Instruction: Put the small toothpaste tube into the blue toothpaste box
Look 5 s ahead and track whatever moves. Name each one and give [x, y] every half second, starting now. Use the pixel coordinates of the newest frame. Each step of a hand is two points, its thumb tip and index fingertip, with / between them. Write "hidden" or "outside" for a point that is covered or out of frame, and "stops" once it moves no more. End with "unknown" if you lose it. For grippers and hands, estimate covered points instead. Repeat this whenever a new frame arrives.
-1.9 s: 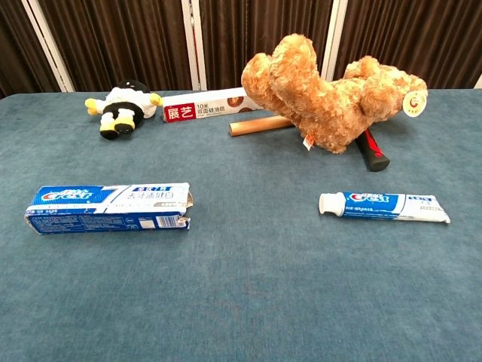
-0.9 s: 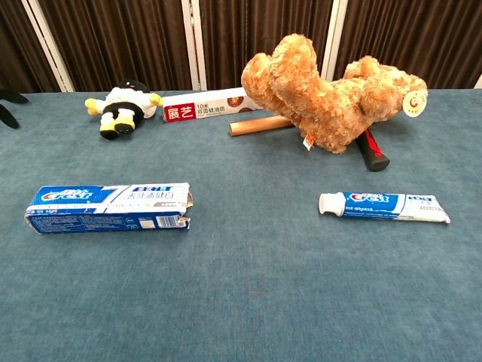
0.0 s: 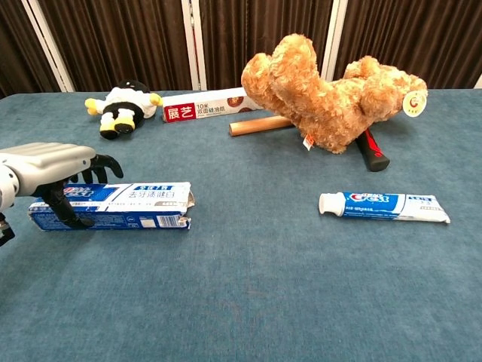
blue toothpaste box: [111, 207] [126, 177] [137, 120] [123, 53] [117, 45] [113, 52] [117, 57] [153, 74] [219, 71] [277, 62] [293, 52]
small toothpaste tube: [383, 207] [383, 207] [383, 207] [383, 207] [383, 207] [383, 207] [400, 202] [454, 137] [473, 62] [479, 4] hidden
left robot hand: [93, 223]/[120, 176] [110, 192]/[127, 153] [118, 139]/[140, 92] [104, 75]/[108, 21] [99, 67]/[101, 14] [94, 75]/[100, 22] [98, 81]/[105, 27] [133, 100]/[139, 48] [195, 101]/[196, 52] [251, 96]/[247, 48] [266, 85]/[264, 34]
right robot hand: outside outside outside [474, 173]/[440, 120] [399, 197]/[371, 150] [394, 220]/[367, 176] [403, 213]/[392, 184] [467, 149]/[462, 120] outside outside outside

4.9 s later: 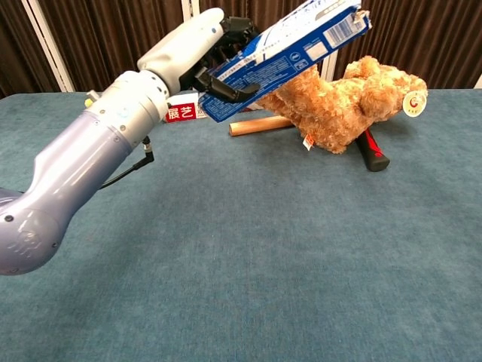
blue toothpaste box: [285, 54] [326, 46] [337, 39] [333, 41] [333, 54] [353, 53] [369, 50] [385, 43] [400, 42] [401, 37] [372, 15]
left robot hand: [259, 87]/[256, 36] [294, 78]/[296, 26] [305, 71]/[304, 17] [303, 73]/[304, 18] [302, 83]/[307, 29] [319, 84]/[323, 30] [337, 83]/[337, 26] [356, 75]/[355, 16] [371, 65]/[372, 11] [372, 52]/[369, 4] [352, 24]/[340, 0]

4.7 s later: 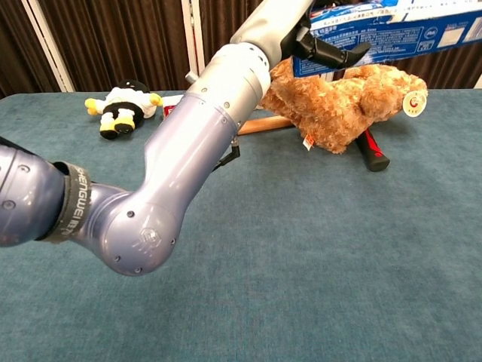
blue toothpaste box: [398, 32] [355, 3] [236, 2] hidden hidden hidden [178, 23] [151, 79] [145, 137] [150, 177] [156, 189]
left robot hand: [370, 45]/[363, 0] [340, 11]/[324, 0] [234, 3]/[208, 0] outside outside outside [149, 31]/[139, 0] [123, 92]/[124, 57] [119, 149]/[127, 113] [123, 189]/[134, 144] [126, 202]/[139, 145]

